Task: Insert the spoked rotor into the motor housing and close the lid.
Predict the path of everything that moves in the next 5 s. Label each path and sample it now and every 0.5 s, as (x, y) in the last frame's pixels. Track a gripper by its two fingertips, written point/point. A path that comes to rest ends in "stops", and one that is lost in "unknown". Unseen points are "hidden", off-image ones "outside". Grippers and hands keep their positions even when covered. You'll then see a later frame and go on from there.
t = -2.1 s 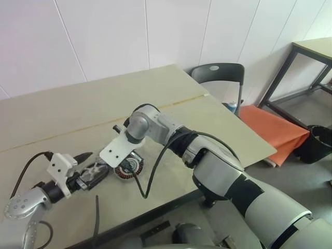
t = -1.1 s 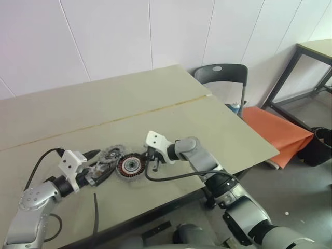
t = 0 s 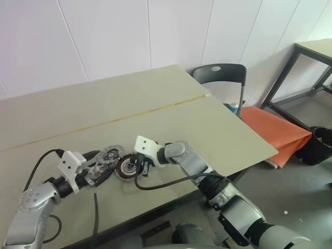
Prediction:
left gripper: (100, 150)/(115, 165) (98, 150)/(114, 165) (98, 150)/(113, 166) (98, 150)/(113, 166) (98, 151)/(113, 166) (98, 151)/(113, 167) (96, 154)/(109, 169) (91, 163)/(100, 174) (87, 171)/(91, 179) (87, 172)/(89, 178) (91, 169)/(93, 174)
right gripper: (130, 159)/(131, 162) (115, 163)/(116, 166) (120, 158)/(121, 160) (119, 154)/(120, 156) (120, 155)/(121, 158) (121, 157)/(123, 159) (122, 148)/(123, 150) (128, 147)/(128, 149) (134, 145)/(134, 147) stops

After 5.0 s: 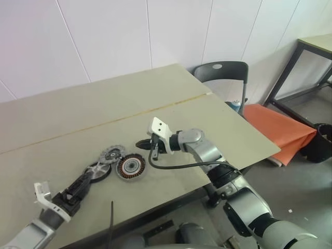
spoked rotor: (97, 172) (95, 173) (87, 178) (106, 163) (126, 154) (131, 160) (130, 160) (129, 162) (129, 164) (129, 165) (129, 167)
left gripper: (91, 169)/(93, 174) (93, 175)/(94, 179) (88, 181)/(90, 185) (107, 167)/(109, 171) (124, 157)/(126, 160) (129, 162)/(130, 166) (128, 163)/(130, 166) (128, 166)/(129, 170) (128, 167)/(130, 170) (129, 166)/(131, 171) (126, 165)/(128, 169)
right gripper: (135, 144)/(136, 146) (135, 144)/(136, 146) (136, 145)/(136, 147) (147, 159)/(148, 162) (154, 168)/(156, 170) stops

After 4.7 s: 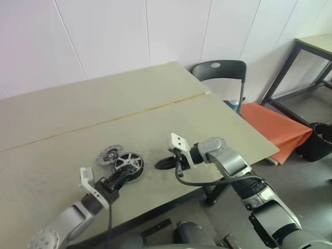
motor housing with copper coils: (129, 170) (130, 173) (133, 176) (134, 176) (135, 176) (136, 175) (135, 176) stops
spoked rotor: (129, 165) (128, 169) (133, 174) (134, 174) (135, 174) (136, 173) (135, 174) stops
gray round motor lid: (110, 155) (123, 151) (142, 152) stops
left gripper: (130, 165)/(131, 171) (123, 164)/(126, 168) (101, 151)/(115, 156) (136, 150)/(138, 153) (137, 171)/(138, 173) (138, 166)/(140, 169) (133, 168)/(135, 171) (124, 170)/(126, 172) (115, 171)/(117, 173) (112, 174)/(114, 176) (112, 175)/(114, 177)
right gripper: (155, 165)/(156, 168) (154, 166)/(155, 169) (154, 167)/(155, 169) (154, 166)/(155, 169) (155, 166)/(156, 168) (154, 165)/(156, 168) (154, 164)/(155, 167) (156, 161)/(154, 166) (157, 158)/(153, 165) (158, 155)/(155, 169) (153, 152)/(161, 176)

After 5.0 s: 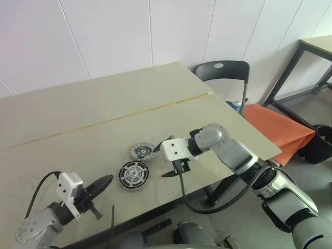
motor housing with copper coils: (133, 176) (134, 175) (133, 176) (133, 176) (134, 176) (134, 169) (136, 169) (135, 171) (133, 174) (131, 174) (130, 175)
spoked rotor: (133, 174) (134, 174) (133, 174) (133, 175) (134, 175) (134, 167) (136, 167) (135, 169) (133, 172) (131, 173) (130, 173)
gray round motor lid: (143, 151) (144, 151) (143, 152) (142, 153) (143, 152) (155, 154) (158, 155) (159, 158) (158, 161) stops
left gripper: (112, 175)/(114, 177) (107, 180)/(109, 182) (106, 179)/(107, 181) (105, 179)/(106, 181) (104, 179)/(105, 181) (106, 179)/(108, 181) (107, 180)/(108, 182) (108, 178)/(109, 180) (108, 176)/(110, 178) (113, 171)/(115, 173) (120, 166)/(121, 169)
right gripper: (153, 152)/(161, 176) (145, 158)/(159, 178) (142, 161)/(157, 178) (142, 164)/(151, 175) (141, 167)/(146, 173) (145, 164)/(151, 173) (145, 164)/(151, 173) (139, 165)/(150, 178) (133, 167)/(147, 184) (139, 161)/(152, 178) (159, 166)/(167, 178)

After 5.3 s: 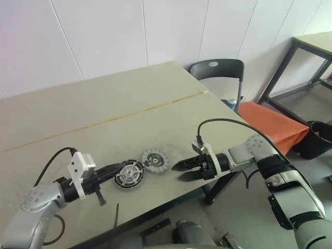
motor housing with copper coils: (129, 175) (128, 175) (128, 175) (127, 176) (127, 176) (127, 176) (127, 176) (127, 176) (130, 175) (134, 175) (136, 175)
spoked rotor: (129, 173) (128, 173) (128, 173) (127, 174) (127, 174) (127, 174) (127, 175) (127, 175) (130, 174) (134, 173) (136, 173)
gray round motor lid: (155, 161) (154, 161) (154, 161) (154, 161) (154, 161) (153, 161) (153, 159) (153, 156) (147, 151) (140, 150) (131, 158)
left gripper: (123, 163)/(125, 166) (123, 164)/(125, 167) (123, 164)/(124, 167) (122, 163)/(124, 166) (121, 163)/(123, 165) (121, 164)/(122, 166) (121, 164)/(123, 167) (121, 164)/(123, 166) (115, 164)/(117, 166) (110, 165)/(112, 167) (109, 165)/(111, 168)
right gripper: (171, 169)/(177, 178) (162, 157)/(172, 168) (159, 153)/(171, 164) (150, 154)/(163, 164) (147, 156)/(159, 164) (148, 165)/(160, 173) (152, 165)/(159, 171) (155, 162)/(157, 165) (154, 158)/(155, 161) (148, 153)/(150, 156) (148, 150)/(147, 166)

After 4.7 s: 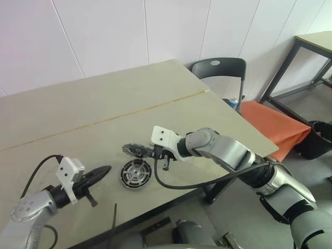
motor housing with copper coils: (136, 175) (136, 175) (136, 174) (136, 174) (136, 174) (136, 174) (136, 174) (136, 174) (133, 179) (136, 182) (139, 183)
spoked rotor: (136, 173) (136, 173) (136, 172) (136, 172) (136, 172) (136, 172) (136, 172) (136, 172) (133, 177) (136, 180) (139, 181)
gray round motor lid: (137, 150) (126, 163) (127, 164) (126, 164) (127, 164) (127, 165) (127, 165) (126, 165) (121, 168) (131, 174) (139, 178)
left gripper: (110, 165)/(112, 168) (109, 165)/(110, 168) (107, 163)/(109, 165) (99, 163)/(105, 169) (88, 168)/(105, 182) (92, 167)/(108, 181) (93, 167)/(109, 181) (94, 167)/(110, 181) (97, 168)/(113, 182) stops
right gripper: (146, 151)/(147, 155) (150, 149)/(147, 173) (144, 136)/(137, 155) (130, 137)/(122, 156) (125, 154)/(120, 175) (125, 151)/(119, 172) (125, 152)/(121, 173) (125, 153)/(121, 172) (121, 156)/(117, 173) (128, 161)/(128, 180) (133, 166)/(136, 186)

